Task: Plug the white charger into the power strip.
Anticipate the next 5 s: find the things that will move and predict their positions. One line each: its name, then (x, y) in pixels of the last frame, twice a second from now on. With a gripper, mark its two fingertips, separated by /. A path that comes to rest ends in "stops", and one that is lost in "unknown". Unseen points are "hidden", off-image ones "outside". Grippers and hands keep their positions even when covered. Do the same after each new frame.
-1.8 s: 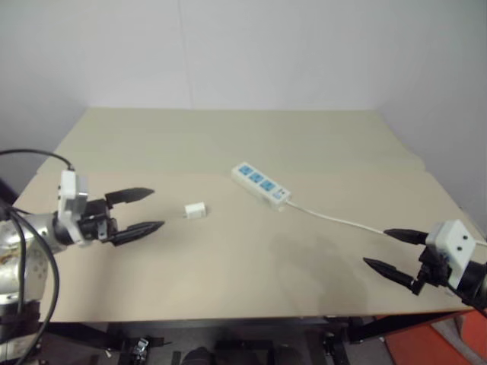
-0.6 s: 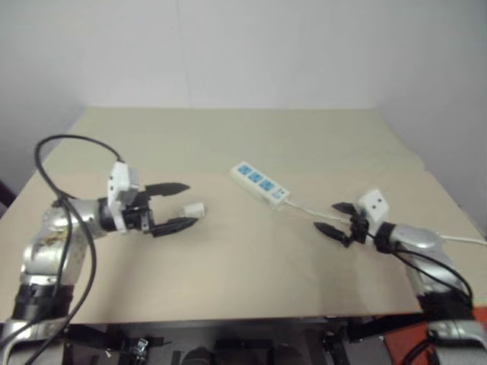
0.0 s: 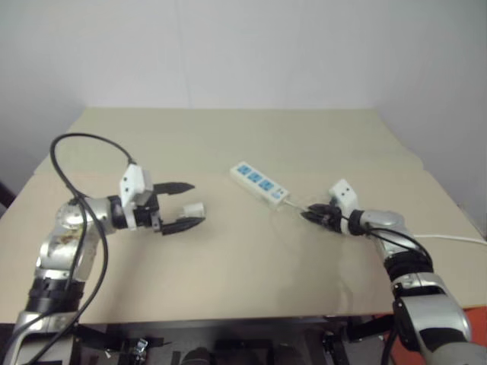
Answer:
white power strip with blue sockets: (261, 185) (263, 195) (266, 205) (269, 215) (269, 215) (268, 215) (263, 217) (247, 233) (231, 249) stops
left gripper: (195, 186)/(205, 218) (195, 184)/(205, 216) (197, 186)/(206, 218) (199, 188)/(207, 220) (201, 188)/(209, 220) (201, 188)/(210, 220) (203, 185)/(211, 218) (204, 173)/(210, 207) (205, 162)/(208, 196) (207, 177)/(207, 206) (204, 189)/(205, 211)
right gripper: (307, 207)/(301, 214) (304, 226)/(301, 230) (311, 225)/(299, 235) (318, 224)/(298, 241) (305, 226)/(284, 240) (296, 226)/(275, 239) (291, 224)/(273, 238) (278, 229)/(267, 251) (264, 235)/(262, 263) stops

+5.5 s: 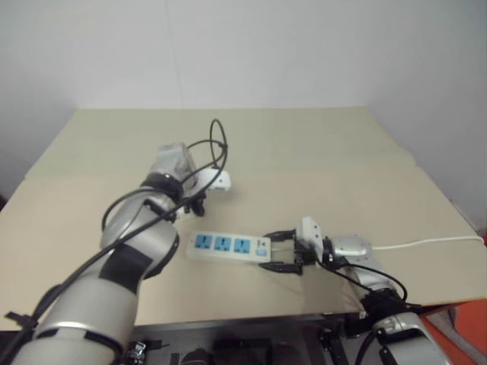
white charger: (187, 212) (226, 165) (248, 179) (253, 222) (251, 233) (247, 237) (245, 238) (244, 241) (243, 243) stops
left gripper: (202, 200)/(202, 215) (239, 143)/(242, 155) (259, 156)/(261, 167) (263, 204)/(263, 215) (263, 216)/(263, 228) (258, 222)/(257, 234) (256, 223)/(256, 235) (255, 227)/(254, 238) (253, 229)/(251, 241) (252, 233)/(250, 245) (252, 235)/(250, 247)

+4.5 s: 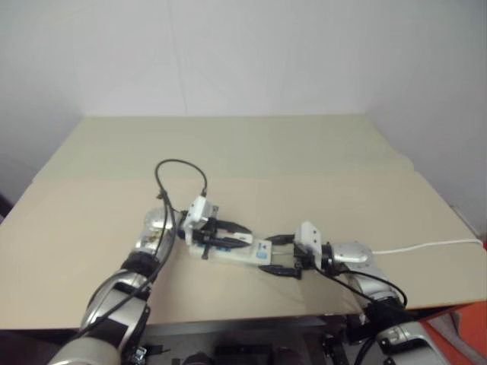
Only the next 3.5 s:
left gripper: (252, 233)/(250, 245) (252, 235)/(250, 247) (242, 230)/(238, 260) (214, 222)/(211, 254) (186, 214)/(183, 249) (172, 217)/(171, 255) (176, 215)/(175, 253) (179, 214)/(178, 252)
right gripper: (263, 240)/(258, 267) (263, 241)/(257, 268) (263, 243)/(257, 270) (287, 240)/(282, 271) (311, 238)/(306, 271) (339, 244)/(334, 280) (343, 249)/(338, 285) (345, 252)/(340, 287)

